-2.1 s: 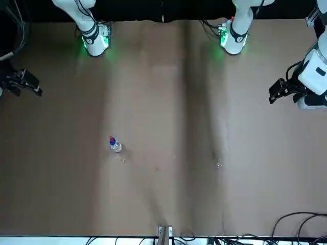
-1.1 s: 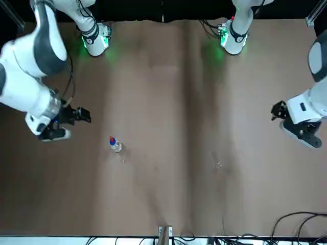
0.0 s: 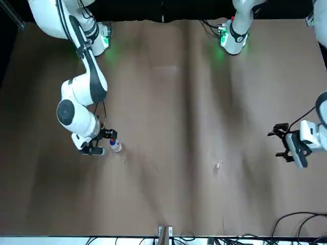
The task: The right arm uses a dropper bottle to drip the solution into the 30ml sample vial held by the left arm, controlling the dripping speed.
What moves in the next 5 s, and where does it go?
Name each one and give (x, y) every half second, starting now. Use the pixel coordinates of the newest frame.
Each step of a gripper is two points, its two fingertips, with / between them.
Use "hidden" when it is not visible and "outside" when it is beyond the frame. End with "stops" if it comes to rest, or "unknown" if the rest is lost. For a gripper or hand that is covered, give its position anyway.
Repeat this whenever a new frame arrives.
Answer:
right gripper: (268, 135)/(276, 155) (255, 144)/(261, 165) (240, 152)/(245, 173) (228, 157)/(232, 178) (221, 156)/(224, 176) (216, 155)/(220, 174) (214, 155)/(218, 173) (215, 158)/(218, 172) (215, 159)/(217, 171) stops

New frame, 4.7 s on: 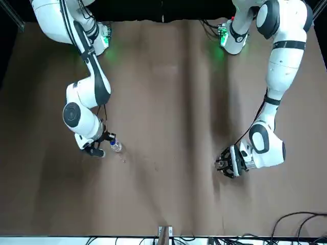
dropper with red bulb: (113, 141) (113, 141) (113, 141) (113, 141) (113, 141) (113, 141) (112, 141) (111, 140) (109, 138) (107, 137) (104, 135)
small clear glass vial: (218, 164) (218, 165) (218, 165) (218, 165) (220, 166) (213, 165) (203, 159) (193, 151) (182, 144) (172, 138) (167, 135)
left gripper: (113, 137)/(110, 140) (113, 137)/(110, 140) (113, 137)/(110, 140) (113, 137)/(110, 140) (113, 137)/(110, 140) (113, 137)/(110, 140) (112, 137)/(109, 140) (110, 136)/(108, 139) (108, 135)/(106, 138) (106, 133)/(104, 136) (103, 132)/(101, 135)
right gripper: (215, 161)/(217, 170) (215, 161)/(217, 170) (215, 161)/(217, 169) (215, 161)/(217, 169) (216, 163)/(217, 171) (209, 162)/(210, 170) (199, 156)/(200, 164) (190, 148)/(192, 155) (180, 141)/(182, 148) (170, 135)/(172, 141) (165, 132)/(167, 138)

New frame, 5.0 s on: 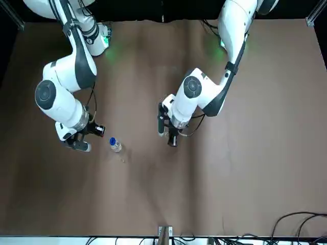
dropper with red bulb: (104, 135) (105, 136) (113, 134) (124, 130) (135, 127) (146, 125) (151, 125) (153, 126) stops
left gripper: (103, 132)/(101, 135) (103, 132)/(101, 135) (110, 130)/(109, 133) (121, 126)/(119, 129) (131, 123)/(130, 127) (142, 120)/(141, 124) (147, 120)/(145, 124) (149, 121)/(147, 125) (150, 122)/(148, 125) stops

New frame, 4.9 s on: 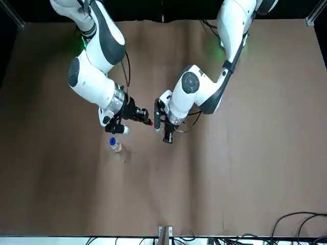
dropper with red bulb: (155, 126) (155, 127) (155, 127) (154, 128) (152, 129) (147, 129) (140, 130) (121, 136) (110, 138) (107, 137) (107, 137)
small clear glass vial: (162, 131) (162, 131) (162, 131) (163, 131) (164, 133) (166, 134) (173, 139) (192, 150) (203, 157) (207, 161) (212, 164)
left gripper: (151, 121)/(150, 125) (151, 122)/(150, 126) (151, 123)/(150, 126) (150, 123)/(149, 127) (148, 125)/(146, 129) (143, 125)/(141, 128) (136, 126)/(134, 129) (117, 132)/(115, 135) (107, 134)/(105, 137) stops
right gripper: (161, 128)/(163, 135) (161, 128)/(163, 135) (161, 128)/(163, 135) (161, 128)/(163, 135) (163, 130)/(165, 136) (164, 131)/(166, 138) (171, 136)/(173, 143) (189, 147)/(190, 155) (201, 154)/(201, 162) (206, 158)/(206, 165) (210, 160)/(211, 167)

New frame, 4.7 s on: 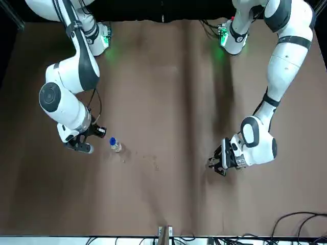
small clear glass vial: (209, 163) (214, 164) (217, 164) stops
right gripper: (208, 159)/(209, 167) (212, 161)/(213, 168) (214, 159)/(216, 171) (222, 154)/(224, 172) (229, 151)/(233, 171) (235, 146)/(241, 166) (238, 132)/(247, 148) (249, 111)/(255, 117) (258, 103)/(261, 105) (257, 109)/(260, 112) (258, 111)/(260, 114)

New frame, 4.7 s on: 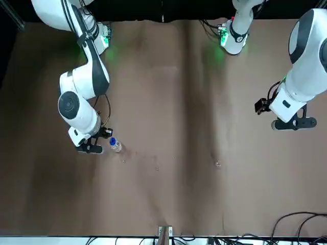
right gripper: (256, 111)/(259, 114) (259, 110)/(261, 113) (262, 109)/(264, 113) (268, 97)/(270, 101) (271, 89)/(273, 93) (269, 89)/(271, 94) (268, 92)/(270, 97) (268, 95)/(270, 99) (268, 96)/(270, 101) (266, 97)/(268, 101) (265, 98)/(267, 102)

